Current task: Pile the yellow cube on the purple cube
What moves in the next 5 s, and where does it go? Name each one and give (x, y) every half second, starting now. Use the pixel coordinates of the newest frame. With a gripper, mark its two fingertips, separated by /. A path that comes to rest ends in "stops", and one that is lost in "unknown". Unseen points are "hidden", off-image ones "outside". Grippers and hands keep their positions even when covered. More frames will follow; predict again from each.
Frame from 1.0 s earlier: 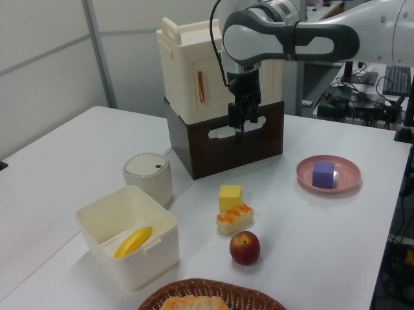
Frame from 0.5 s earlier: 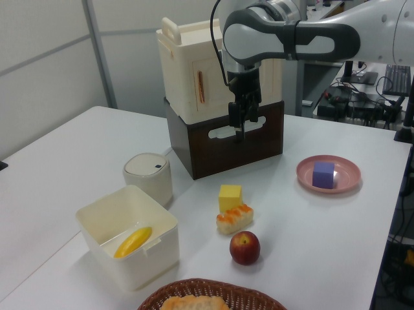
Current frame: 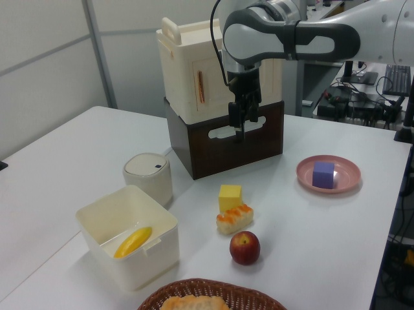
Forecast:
yellow cube: (230, 198) (230, 198) (230, 198) (230, 198) (230, 198) (230, 198) (230, 198) (230, 199) (247, 177) (285, 152) (307, 145)
gripper: (254, 122)/(241, 138) (255, 122)/(242, 137) (255, 122)/(242, 137) (255, 122)/(242, 137) (255, 122)/(242, 138) (240, 147)/(228, 163) (236, 171)/(227, 188) (234, 183)/(227, 202) (236, 172)/(232, 183) (285, 141)/(280, 150) (308, 140)/(303, 148)

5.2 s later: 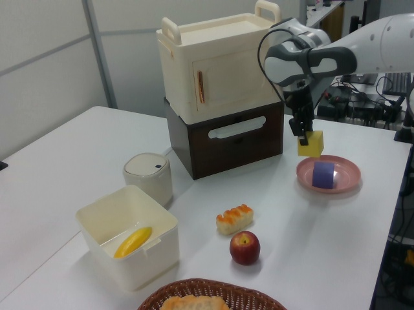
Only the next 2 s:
yellow cube: (310, 144) (325, 153) (324, 159) stops
gripper: (311, 137)/(306, 145) (326, 145)/(321, 153) (324, 152)/(320, 160) (320, 138)/(313, 153) (283, 106)/(277, 123)

